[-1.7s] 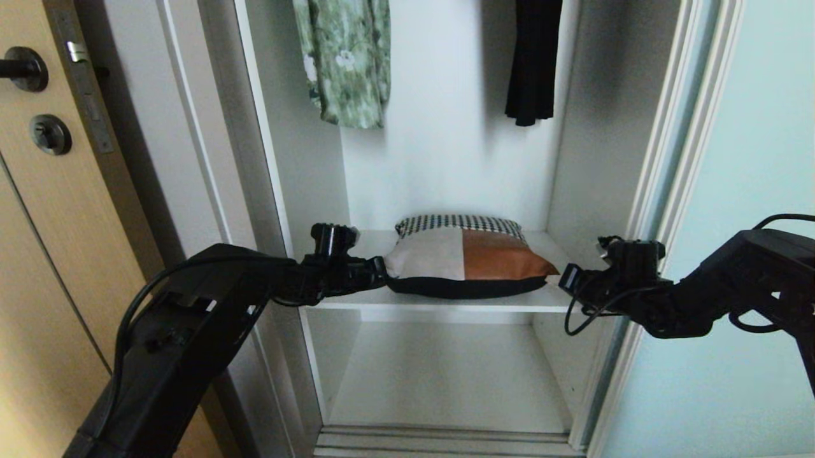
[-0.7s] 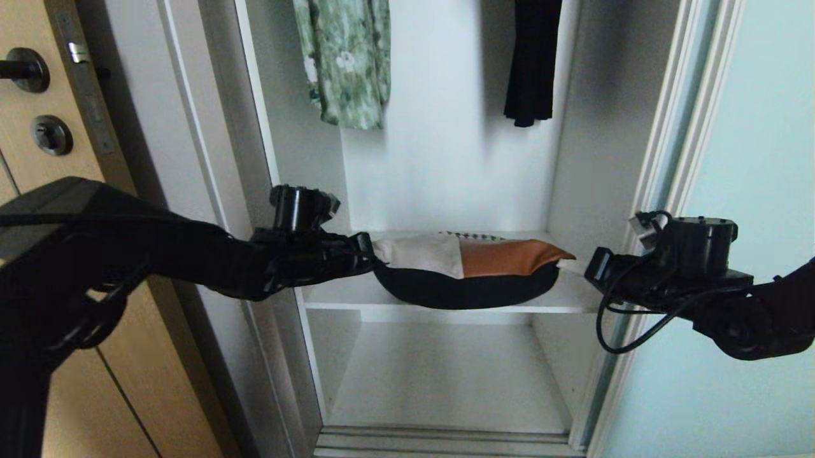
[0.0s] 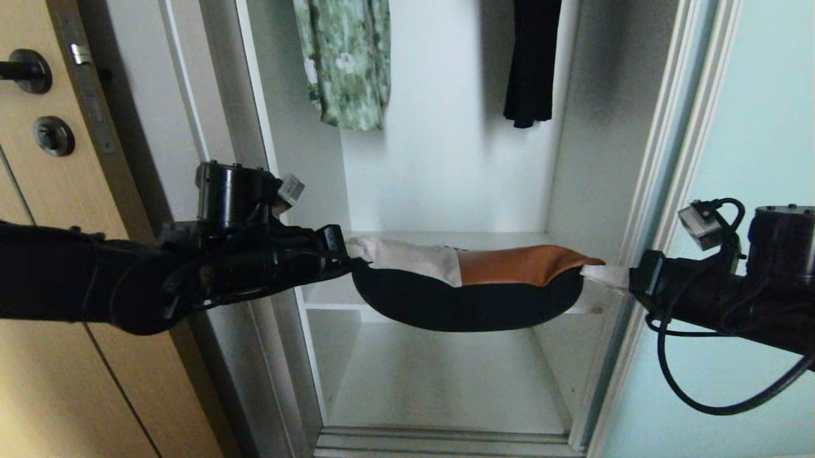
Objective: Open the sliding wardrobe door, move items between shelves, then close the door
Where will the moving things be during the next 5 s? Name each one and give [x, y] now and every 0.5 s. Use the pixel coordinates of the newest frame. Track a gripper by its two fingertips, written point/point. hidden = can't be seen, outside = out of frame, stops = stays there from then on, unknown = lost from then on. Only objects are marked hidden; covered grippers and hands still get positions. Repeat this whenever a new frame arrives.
patchwork cushion: [470, 284] [479, 318] [483, 337] [485, 354] [486, 384] [486, 378] [487, 392] [484, 385] [483, 392] [483, 364] [480, 383]
robot's left gripper: [353, 248]/[354, 247] [337, 251]/[338, 251] [326, 268]/[327, 268] [328, 292]/[329, 292] [338, 292]/[339, 292] [339, 298]/[341, 298] [341, 299]/[342, 299] [341, 306]/[343, 306] stops
robot's right gripper: [590, 263]/[591, 263] [623, 268]/[624, 269] [650, 292]/[650, 292] [647, 293]/[647, 294] [637, 287]/[637, 288] [640, 295]/[640, 296] [638, 302]/[638, 303] [634, 308]/[635, 309] [628, 311]/[628, 312] stops

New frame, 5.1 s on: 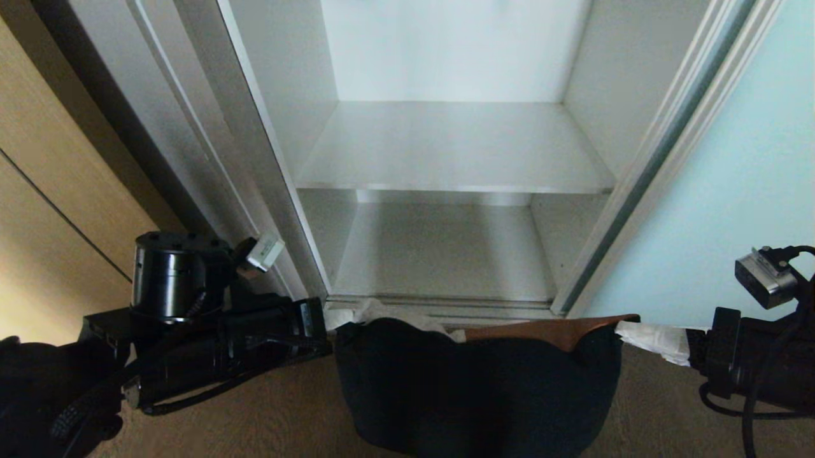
patchwork cushion: [480, 385] [480, 355] [480, 347] [480, 343] [477, 325] [471, 271] [469, 235] [467, 229] [464, 232] [459, 250] [442, 284]
robot's left gripper: [345, 310]/[346, 310] [346, 311]/[347, 311] [346, 312]/[347, 312] [347, 313]/[348, 312] [351, 293]/[352, 293] [356, 227]/[357, 227] [370, 168]/[371, 168] [374, 123]/[375, 123] [378, 168]/[379, 168] [373, 228]/[374, 228] [359, 255]/[360, 255]
robot's right gripper: [624, 315]/[625, 316] [624, 315]/[625, 316] [624, 316]/[625, 316] [624, 316]/[624, 317] [612, 305]/[612, 306] [601, 244]/[601, 245] [584, 195]/[584, 196] [589, 160]/[589, 160] [576, 189]/[576, 190] [560, 229]/[561, 229] [565, 177]/[565, 178]

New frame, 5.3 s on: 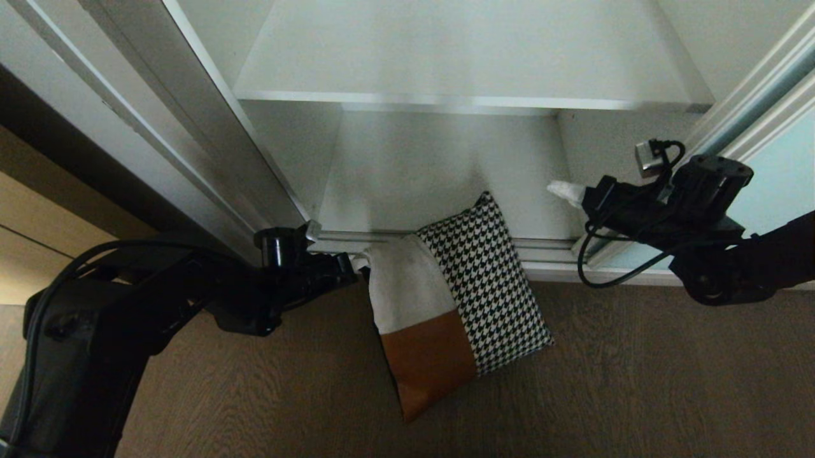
patchwork cushion: [453, 303] [446, 292] [441, 282] [413, 272] [415, 281] stops
robot's left gripper: [362, 259]/[363, 259] [366, 232]/[366, 232] [360, 201]/[361, 201] [343, 199]/[344, 198] [345, 215]/[345, 214] [346, 218]/[346, 218] stops
robot's right gripper: [560, 180]/[560, 180] [562, 241]/[562, 242] [556, 264]/[556, 264] [546, 282]/[547, 283] [531, 296]/[533, 298] [503, 298]/[522, 309] [484, 304]/[511, 313] [471, 300]/[500, 305] [463, 303]/[490, 301] [462, 302]/[489, 297] [468, 298]/[482, 296]

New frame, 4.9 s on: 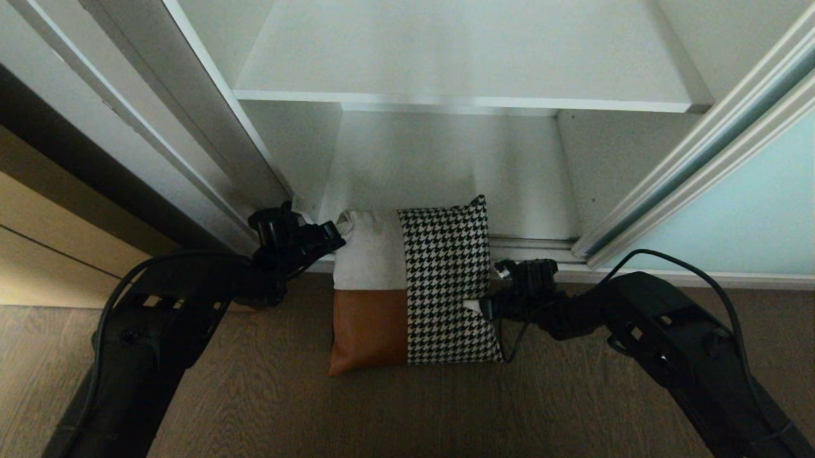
patchwork cushion: [413, 286] [414, 281] [429, 250] [440, 228] [445, 228] [447, 233] [449, 238] [449, 236] [449, 238] [452, 246] [451, 247]
robot's left gripper: [346, 223]/[347, 223] [346, 222]/[346, 222] [342, 212]/[343, 211] [345, 202]/[346, 202] [342, 202]/[342, 201] [343, 225]/[344, 225] [345, 227]/[346, 227] [344, 219]/[345, 219] stops
robot's right gripper: [468, 299]/[482, 296] [476, 283]/[477, 283] [491, 236]/[492, 237] [514, 214]/[515, 214] [516, 214]/[517, 215] [517, 217]/[519, 217] [522, 214]/[524, 215] [524, 212]/[525, 212] stops

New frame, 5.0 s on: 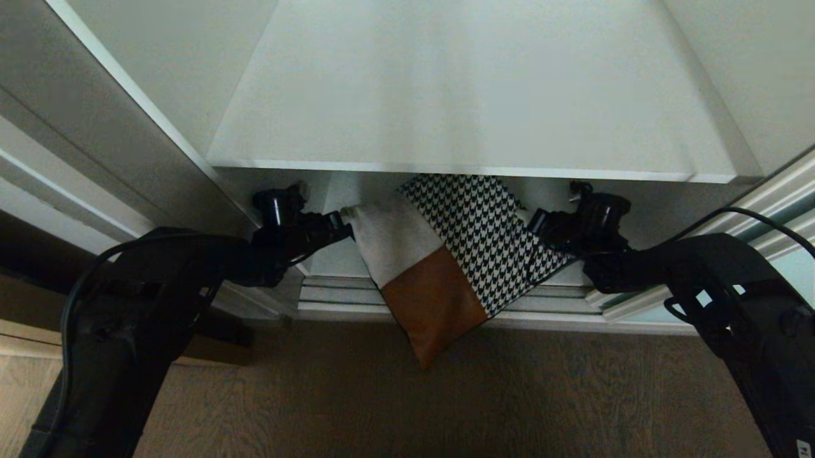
patchwork cushion: [451, 247] [442, 238] [444, 237] [444, 237] [444, 237] [444, 237] [444, 237] [444, 231] [448, 219] stops
robot's left gripper: [340, 215]/[341, 215] [332, 201]/[333, 200] [327, 197]/[335, 194] [324, 203]/[347, 193] [385, 265]/[386, 265] [398, 326]/[399, 326] [409, 333]/[410, 333] [410, 311]/[411, 311] [394, 271]/[394, 271] [383, 265]/[384, 265] [391, 267]/[391, 267]
robot's right gripper: [525, 207]/[526, 208] [523, 215]/[523, 216] stops

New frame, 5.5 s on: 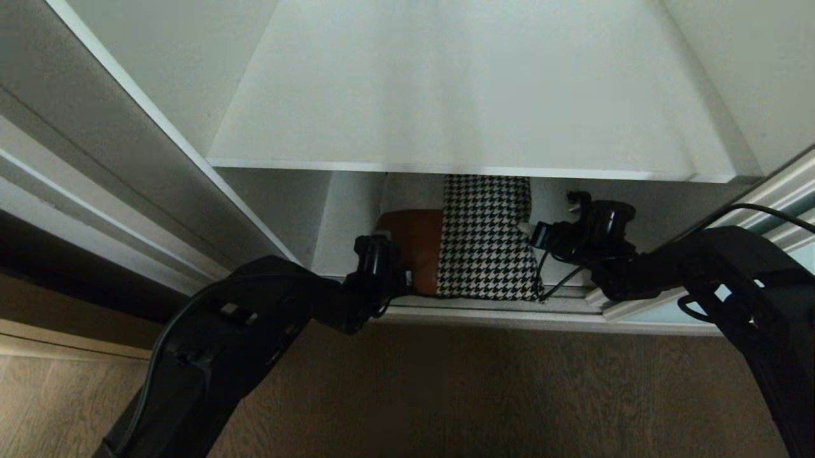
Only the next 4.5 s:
patchwork cushion: [456, 216] [458, 218] [460, 219] [460, 219] [460, 219] [459, 218] [457, 216] [452, 212] [446, 207] [443, 205]
robot's right gripper: [526, 221]/[528, 222] [520, 213]/[538, 219] [521, 208]/[545, 215] [519, 242]/[520, 242] [501, 285]/[502, 285] [494, 293]/[495, 293] [500, 284]/[501, 284] [489, 269]/[490, 269] [487, 265]/[487, 265] [489, 292]/[490, 292]

